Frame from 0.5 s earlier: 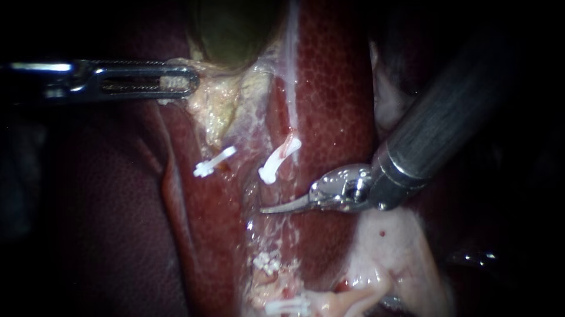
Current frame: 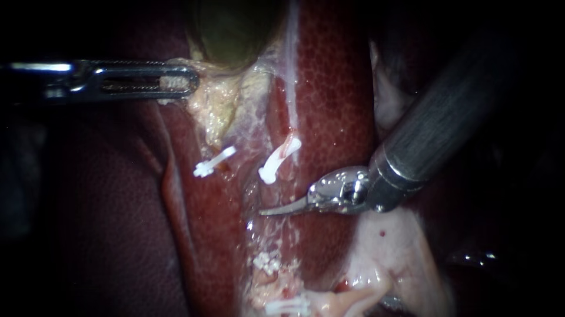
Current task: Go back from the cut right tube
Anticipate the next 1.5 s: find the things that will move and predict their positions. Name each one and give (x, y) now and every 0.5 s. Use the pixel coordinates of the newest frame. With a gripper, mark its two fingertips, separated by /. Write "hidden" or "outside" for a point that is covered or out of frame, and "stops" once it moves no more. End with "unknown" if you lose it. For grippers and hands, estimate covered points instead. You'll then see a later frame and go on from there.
right gripper: (260, 211)/(260, 214) (253, 209)/(255, 242) (288, 207)/(298, 243) (318, 178)/(327, 222)

